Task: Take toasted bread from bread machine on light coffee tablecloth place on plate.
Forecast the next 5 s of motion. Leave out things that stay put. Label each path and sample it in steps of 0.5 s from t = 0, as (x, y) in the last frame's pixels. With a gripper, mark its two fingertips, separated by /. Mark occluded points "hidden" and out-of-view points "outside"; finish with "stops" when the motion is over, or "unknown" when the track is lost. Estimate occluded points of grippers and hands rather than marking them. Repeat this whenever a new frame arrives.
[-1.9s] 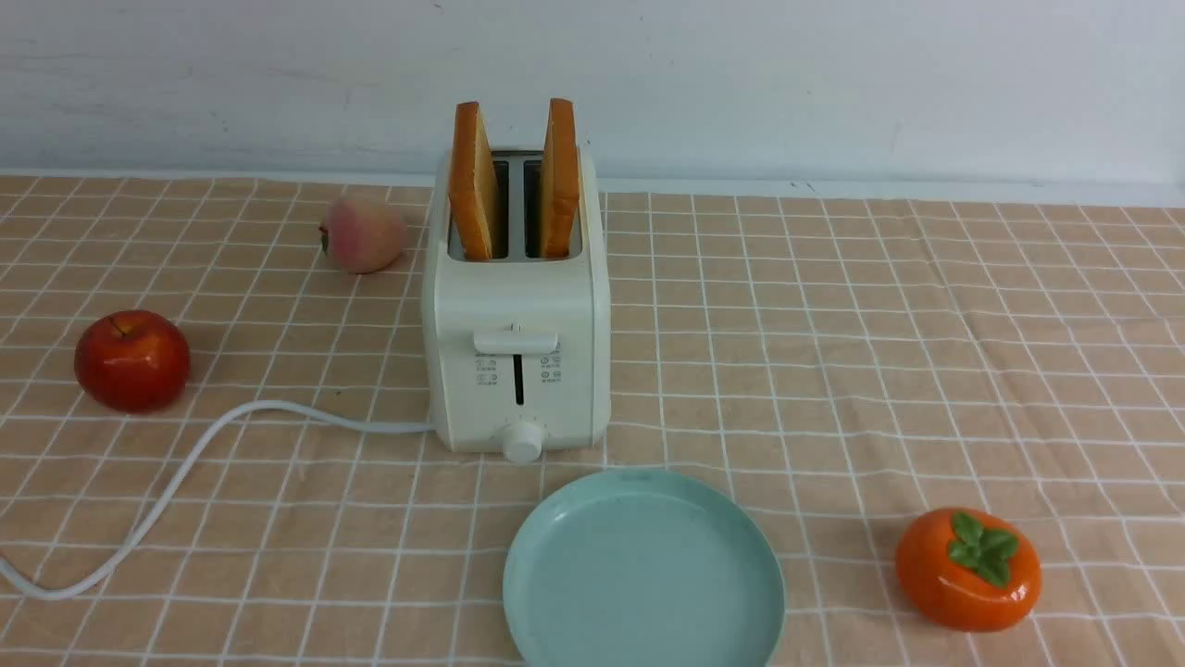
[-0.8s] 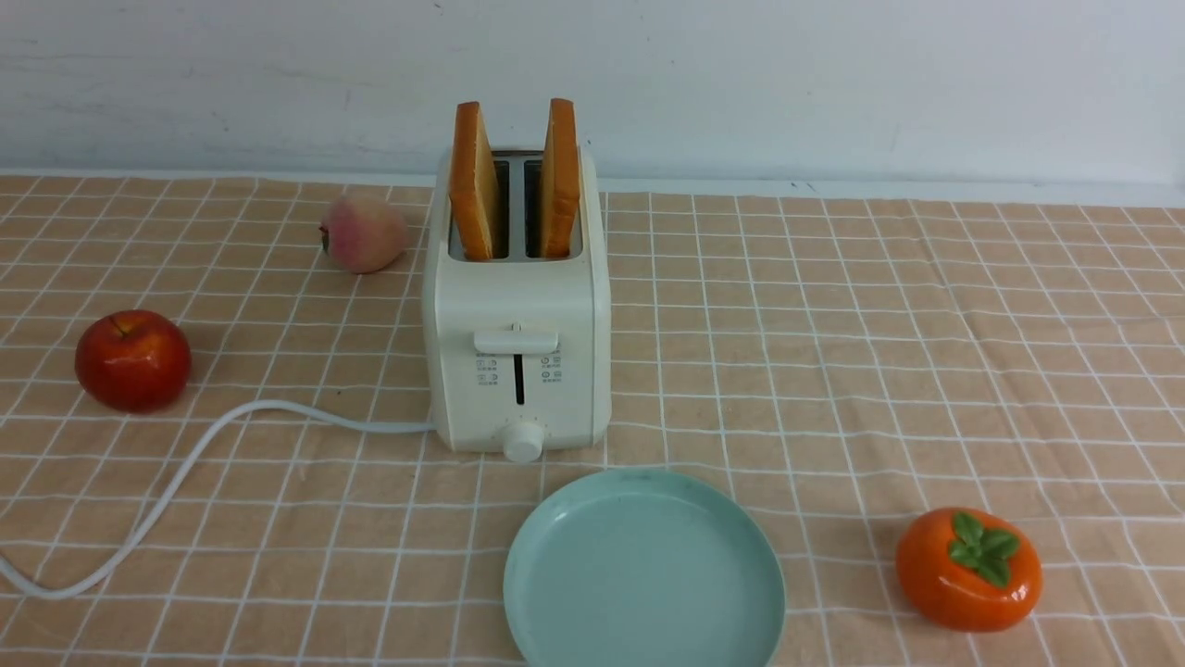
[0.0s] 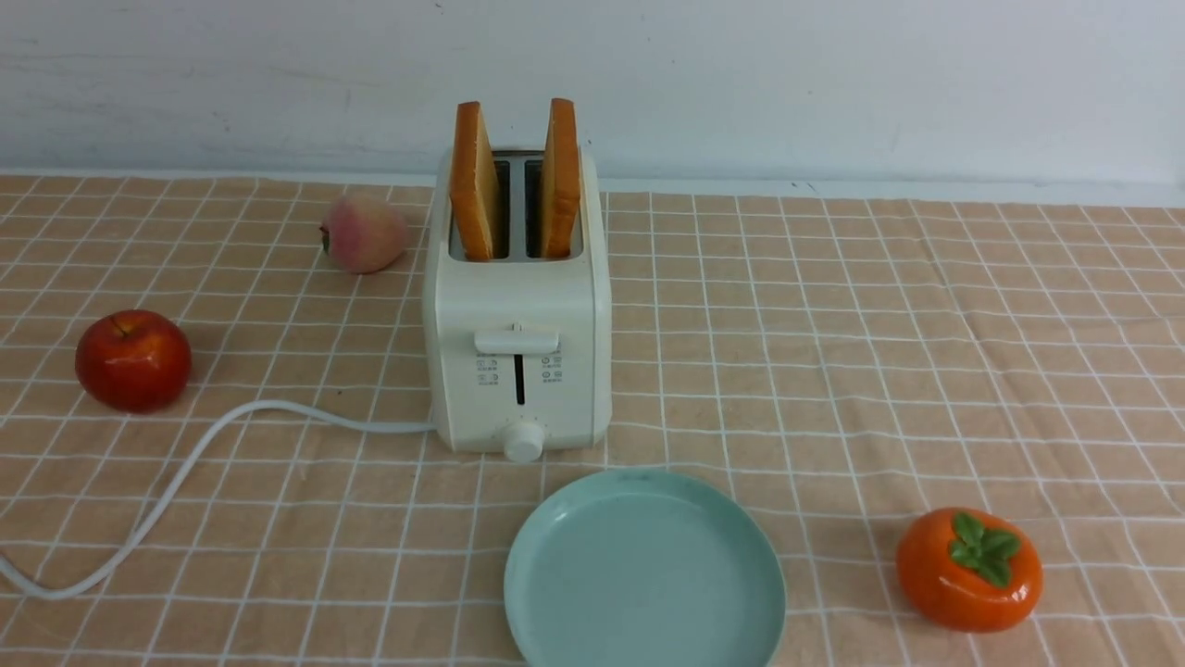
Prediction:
toasted bread slice: (559, 189) (559, 189) (559, 189) (559, 189) (559, 189) (559, 189) (605, 96) (871, 44) (722, 361) (635, 556) (644, 572)
robot's left gripper: outside outside outside outside outside outside outside outside (132, 455)/(176, 435) (139, 462)/(182, 442) (126, 467)/(183, 444)
robot's right gripper: outside outside (1065, 240)/(1103, 255) (653, 202)/(696, 204) (538, 132)/(611, 139) (524, 178)/(586, 187) (566, 115)/(584, 118) outside (723, 396)/(743, 396) (635, 528)/(654, 533) (645, 470)/(719, 459)

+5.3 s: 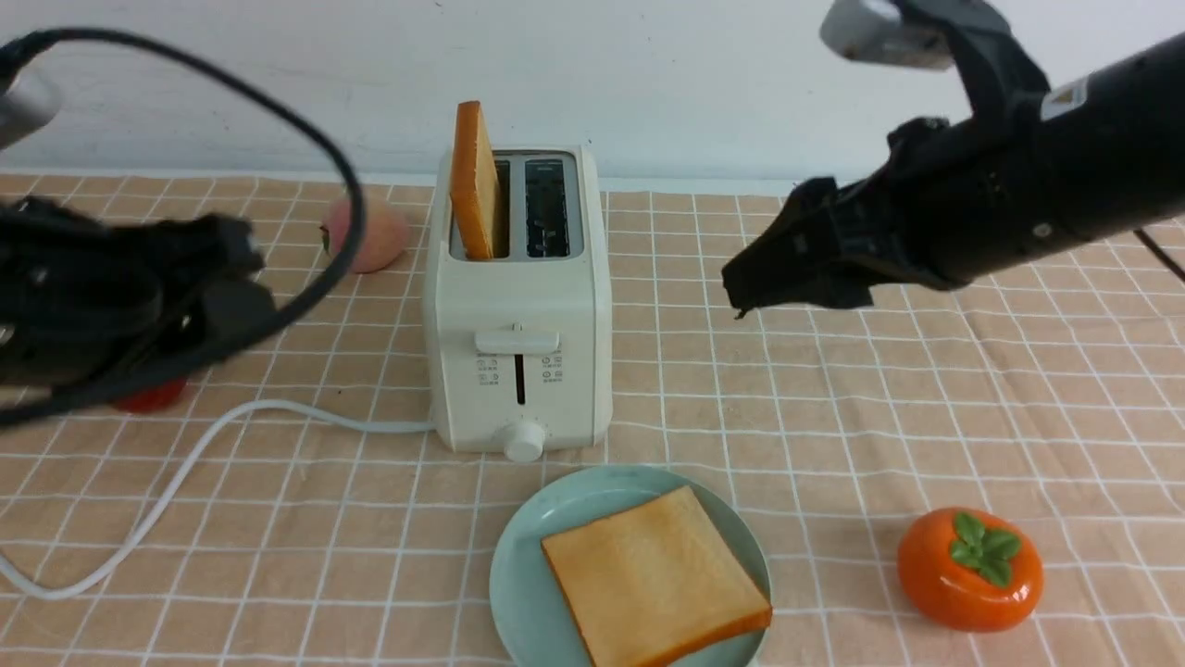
toasted bread slice: (474, 191) (474, 191) (472, 188) (470, 184) (490, 226) (542, 345) (594, 465) (593, 528) (557, 552) stops
robot's left gripper: (219, 335)/(277, 310) (368, 186)/(436, 162) (440, 196)/(515, 169) (468, 176)/(485, 171) outside (497, 251)/(511, 251) (596, 457)/(605, 453) (542, 501)/(594, 482) (447, 385)/(524, 379) (194, 318)/(235, 317) (113, 404)/(113, 404)
robot's right gripper: (727, 289)/(795, 273) (735, 308)/(795, 273) (773, 305)/(839, 273) (785, 313)/(851, 278) (790, 313)/(855, 278) (806, 316)/(872, 277) (834, 348)/(899, 305) (839, 330)/(904, 286) (836, 314)/(901, 273) (966, 303)/(966, 303) outside

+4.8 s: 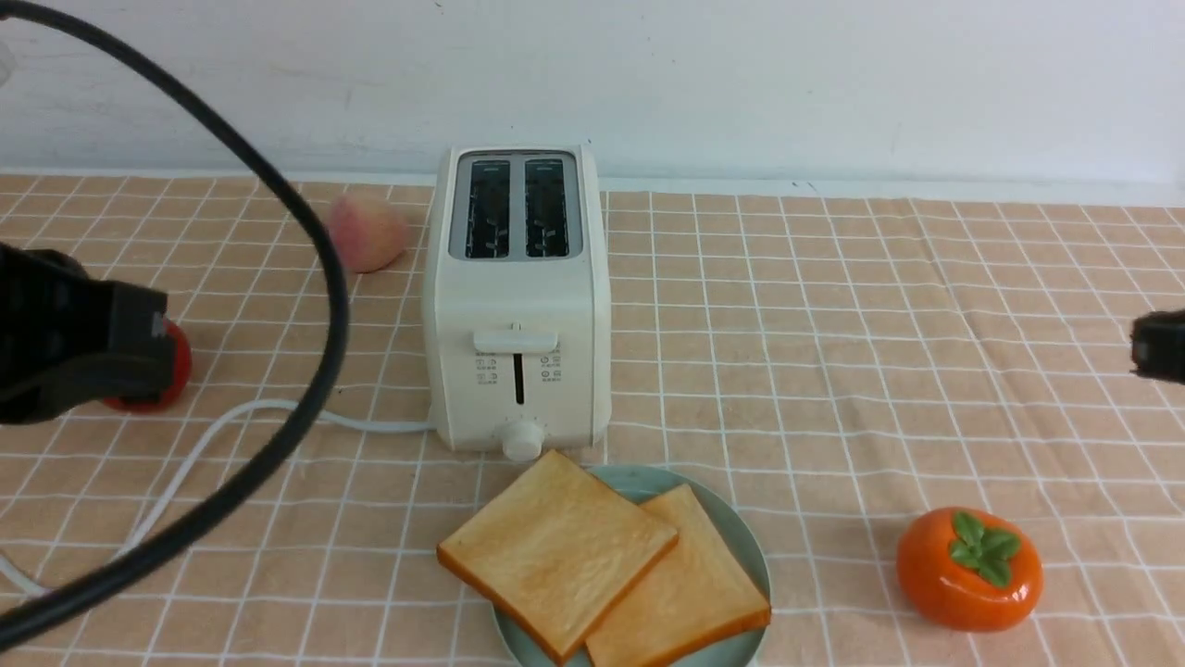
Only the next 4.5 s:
robot's left gripper: (162, 365)/(162, 365) outside outside outside outside outside stops
robot's right gripper: (1132, 342)/(1132, 342) outside outside outside outside outside outside outside outside outside

